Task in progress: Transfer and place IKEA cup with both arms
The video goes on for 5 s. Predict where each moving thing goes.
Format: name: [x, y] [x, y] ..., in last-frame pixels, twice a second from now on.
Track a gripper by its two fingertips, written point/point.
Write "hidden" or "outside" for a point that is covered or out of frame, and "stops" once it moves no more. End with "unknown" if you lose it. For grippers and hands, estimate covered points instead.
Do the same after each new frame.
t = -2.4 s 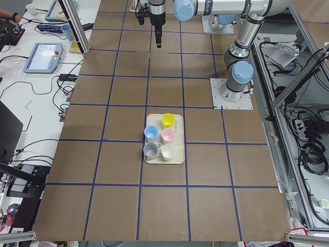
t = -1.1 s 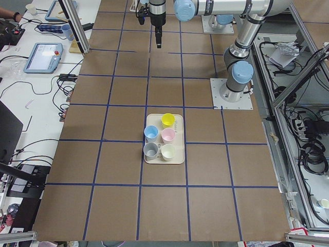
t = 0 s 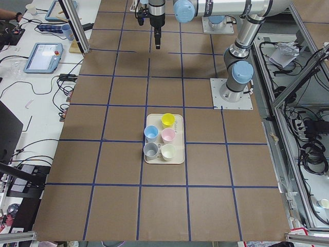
robot's left gripper: [158, 49]/[157, 39] [158, 50]/[157, 40] [157, 51]/[157, 40] [157, 52]/[156, 41] [158, 52]/[157, 41] [158, 52]/[157, 42] [155, 46]/[154, 34] [152, 30]/[151, 14] [148, 10]/outside outside outside

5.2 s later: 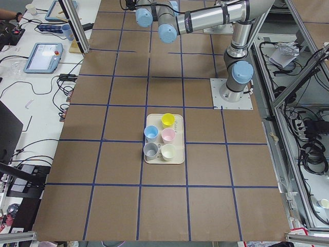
robot's left gripper: outside outside outside outside outside outside outside outside outside [131, 5]/[131, 5] [133, 31]/[132, 30]

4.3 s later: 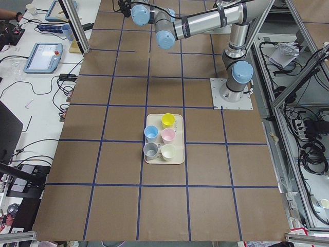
light blue cup: hidden hidden hidden [145, 70] [147, 92] [149, 106] [151, 112] [152, 115] [154, 117] stops
robot's left gripper: outside [131, 21]/[130, 21] [140, 48]/[140, 48] [147, 71]/[147, 71] [149, 91]/[149, 91] [152, 108]/[152, 108] [154, 113]/[154, 113] [154, 116]/[154, 116] [155, 119]/[155, 114] [151, 110]/[152, 98] [143, 75]/[146, 64]

